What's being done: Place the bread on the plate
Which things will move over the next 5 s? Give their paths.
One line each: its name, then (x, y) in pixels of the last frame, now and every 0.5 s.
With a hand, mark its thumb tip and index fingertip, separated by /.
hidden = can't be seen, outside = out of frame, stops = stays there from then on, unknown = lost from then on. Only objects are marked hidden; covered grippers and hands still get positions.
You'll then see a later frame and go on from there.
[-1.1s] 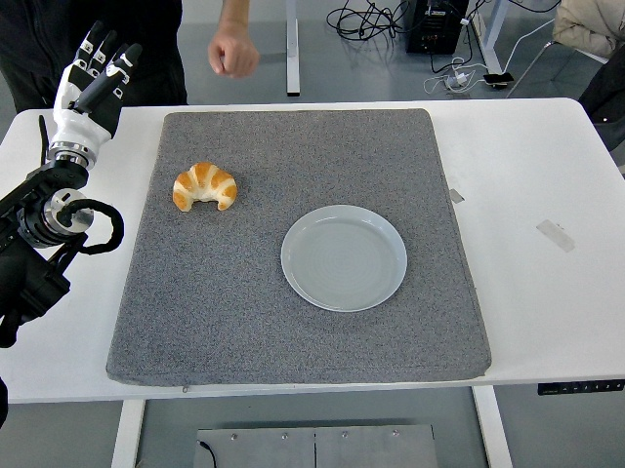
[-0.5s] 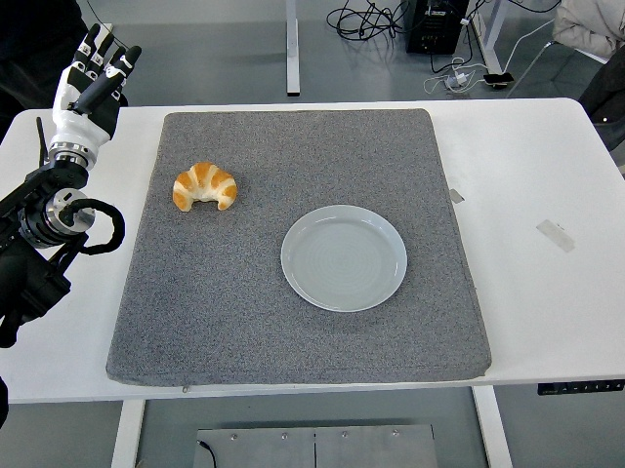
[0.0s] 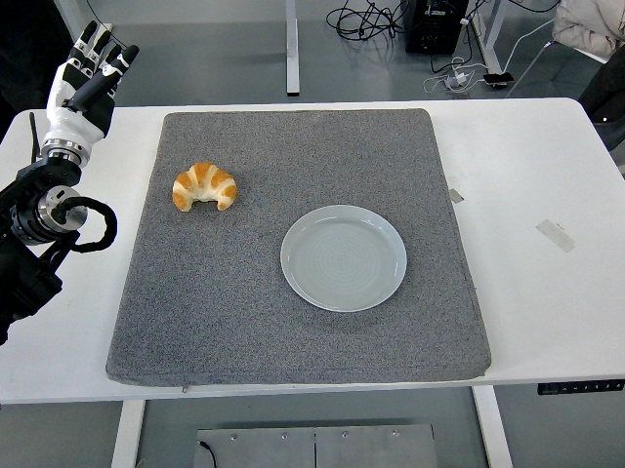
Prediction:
golden croissant: (205, 185) (205, 185) (205, 185) (205, 185) (205, 185) (205, 185) (205, 185) (205, 185) (205, 185) (205, 185) (208, 158)
white and black robot hand: (135, 47)/(94, 22) (126, 45)/(84, 0) (164, 81)/(137, 7) (180, 138)/(181, 55) (194, 187)/(210, 112) (199, 198)/(220, 128) (205, 204)/(228, 136) (204, 205)/(228, 141) (208, 204)/(231, 144) (207, 205)/(227, 170) (213, 176)/(231, 144)

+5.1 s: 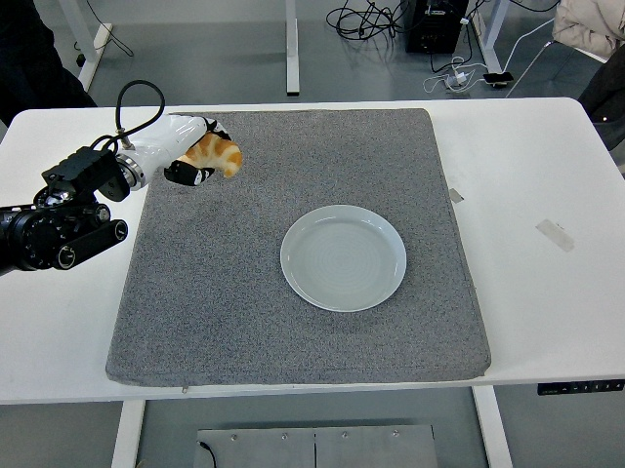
golden croissant: (209, 153) (253, 99) (304, 100) (347, 153) (359, 220) (343, 243) (338, 256) (344, 261) stops
white and black robot hand: (214, 171)/(231, 139) (258, 118)/(280, 85) (308, 119)/(334, 85) (350, 170)/(379, 139) (358, 234)/(391, 209) (341, 254)/(375, 233) (336, 267)/(369, 247) (335, 279)/(385, 242) (318, 200)/(352, 132) (295, 102)/(305, 5) (203, 59)/(156, 0)

